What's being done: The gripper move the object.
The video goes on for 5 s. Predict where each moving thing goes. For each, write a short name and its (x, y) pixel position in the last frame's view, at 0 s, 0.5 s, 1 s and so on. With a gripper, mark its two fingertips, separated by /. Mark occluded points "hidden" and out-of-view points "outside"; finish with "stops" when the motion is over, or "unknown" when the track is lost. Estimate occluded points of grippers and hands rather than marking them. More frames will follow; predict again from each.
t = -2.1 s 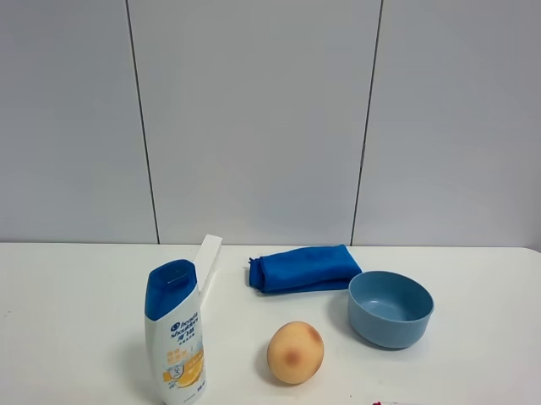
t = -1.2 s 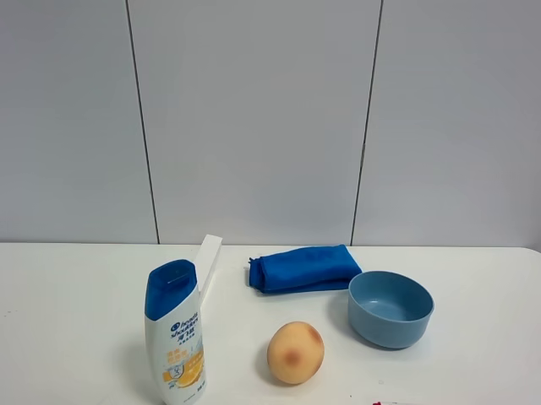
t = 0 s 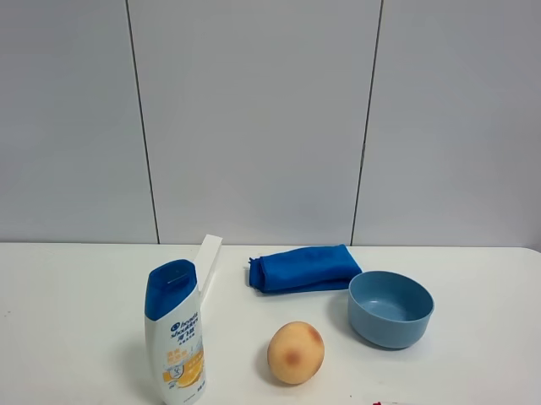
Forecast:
round tan bun: (295, 353) (295, 353) (295, 353) (295, 353) (295, 353) (295, 353) (295, 353) (295, 353) (292, 351) (296, 334) (312, 281)
black robot gripper: outside outside (267, 216)/(203, 186) (294, 289)/(237, 243) (316, 318)/(263, 269) (315, 329)/(264, 281) (314, 339)/(265, 293) (307, 372)/(263, 322) (301, 380)/(267, 339) (290, 353)/(281, 339) (305, 300)/(295, 286)

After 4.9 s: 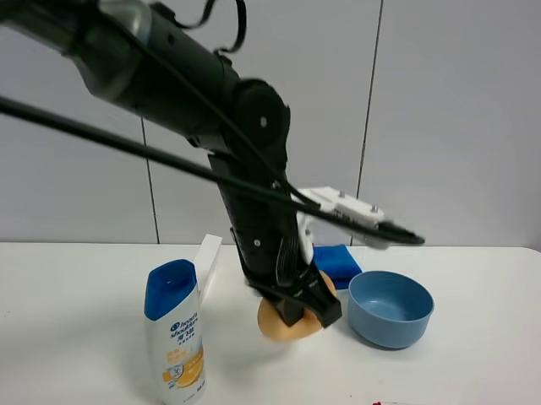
round tan bun: (297, 306) (360, 202) (398, 220) (402, 235) (407, 249) (406, 269) (391, 300) (392, 303) stops
black robot gripper: (289, 326)/(280, 312) (355, 217)/(344, 204) (393, 235)/(383, 223) (397, 250)/(387, 238) (401, 266)/(391, 254) (407, 280)/(392, 264) (404, 279)/(367, 248) (339, 249)/(302, 220) (273, 218)/(237, 193) (201, 194)/(164, 173) (82, 202)/(34, 180)

